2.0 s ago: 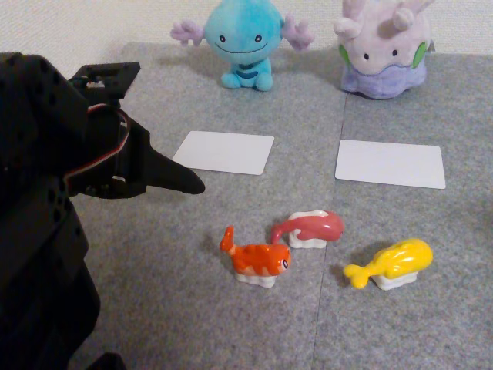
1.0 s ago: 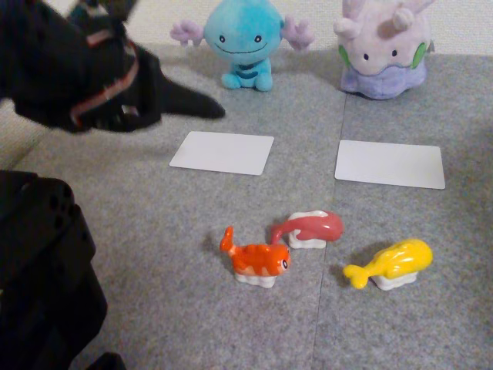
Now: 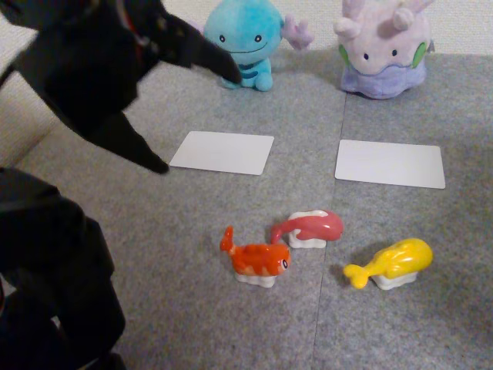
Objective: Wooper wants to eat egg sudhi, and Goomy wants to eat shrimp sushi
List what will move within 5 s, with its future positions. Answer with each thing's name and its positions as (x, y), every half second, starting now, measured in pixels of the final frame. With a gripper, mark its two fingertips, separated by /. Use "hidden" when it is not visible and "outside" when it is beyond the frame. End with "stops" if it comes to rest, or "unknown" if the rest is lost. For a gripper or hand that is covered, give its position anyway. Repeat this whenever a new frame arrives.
orange shrimp sushi toy: (257, 261) (257, 261) (257, 261) (257, 261) (257, 261) (257, 261) (257, 262) (253, 272) (253, 273) (244, 263) (230, 180)
gripper: (167, 165)/(221, 113) (192, 235)/(236, 185) (223, 270)/(260, 223) (230, 293)/(265, 255) (232, 309)/(265, 276) (240, 308)/(270, 275) (233, 295)/(250, 278) (232, 294)/(240, 287) (232, 295)/(239, 288) (228, 290)/(237, 284) (223, 205)/(232, 200)

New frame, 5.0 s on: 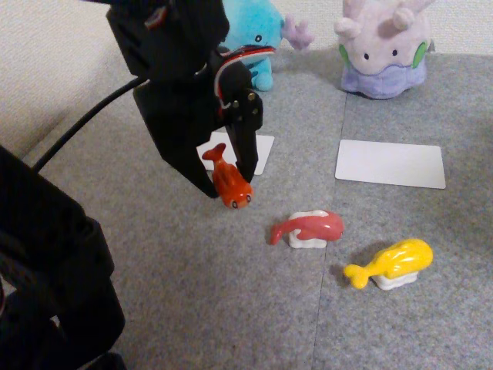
orange shrimp sushi toy: (230, 180) (239, 121) (323, 98) (383, 121) (394, 146) (391, 155) (393, 166) stops
gripper: (223, 205)/(232, 200) (234, 137)/(243, 134) (316, 111)/(326, 109) (382, 133)/(391, 131) (384, 152)/(393, 150) (379, 154)/(413, 148) (372, 149)/(419, 141) (342, 52)/(403, 34) (372, 164)/(445, 170) (383, 237)/(449, 256) (386, 254)/(447, 280)

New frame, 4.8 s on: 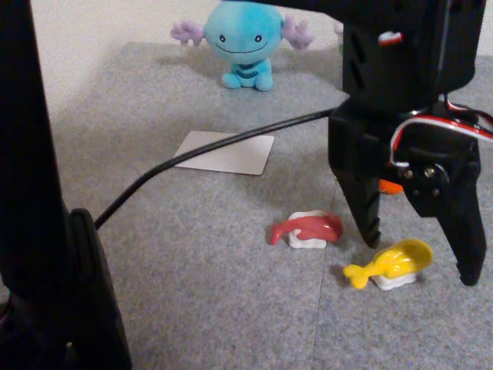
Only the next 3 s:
yellow egg sushi toy: (393, 264) (393, 264) (390, 264) (354, 184) (310, 130) (254, 115) (210, 103)
gripper: (380, 249)/(442, 274) (378, 273)/(434, 300) (375, 270)/(392, 278) (362, 257)/(373, 262) (276, 87)/(285, 88) (201, 72)/(210, 72) (213, 134)/(221, 135)

